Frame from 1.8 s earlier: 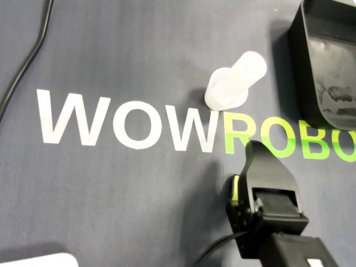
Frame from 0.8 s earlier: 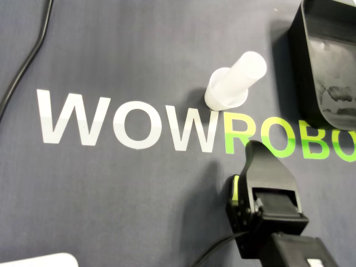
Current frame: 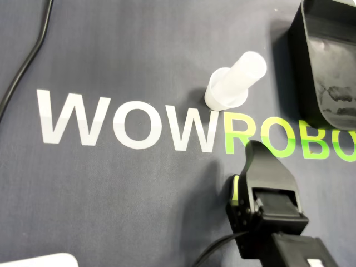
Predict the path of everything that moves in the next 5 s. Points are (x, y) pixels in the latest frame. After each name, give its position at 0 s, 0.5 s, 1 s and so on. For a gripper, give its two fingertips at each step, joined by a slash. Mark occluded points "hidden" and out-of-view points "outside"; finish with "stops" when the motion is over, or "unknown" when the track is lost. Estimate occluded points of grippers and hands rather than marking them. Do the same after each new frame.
black robot gripper: (252, 143)/(236, 177) (252, 143)/(236, 177) (252, 143)/(236, 177) (256, 134)/(239, 168) (271, 102)/(254, 141) (300, 45)/(310, 83) (281, 26)/(320, 48) (242, 38)/(285, 51) (223, 44)/(265, 55) (224, 48)/(261, 64) (224, 52)/(258, 72)

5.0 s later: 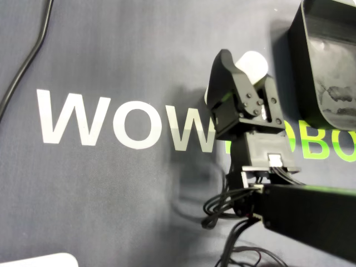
white plastic tube: (240, 78) (248, 73) (259, 63) hidden hidden hidden hidden hidden hidden (288, 40) (261, 51)
black robot gripper: (224, 52)/(258, 72) (235, 44)/(264, 63) (246, 29)/(274, 47) outside outside outside outside outside outside (272, 5)/(302, 19) (243, 23)/(275, 35)

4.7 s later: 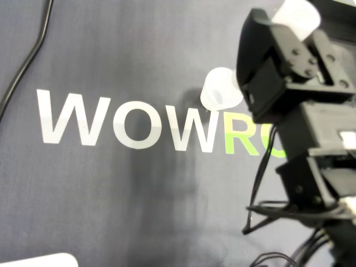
white plastic tube: (274, 45) (252, 55) (242, 61) (237, 71) (235, 77) stops
black robot gripper: (256, 12)/(289, 28) (234, 30)/(266, 40) (225, 36)/(256, 46) (244, 14)/(282, 17) outside (271, 114)/(255, 149) (256, 137)/(241, 170) (253, 142)/(238, 176) stops

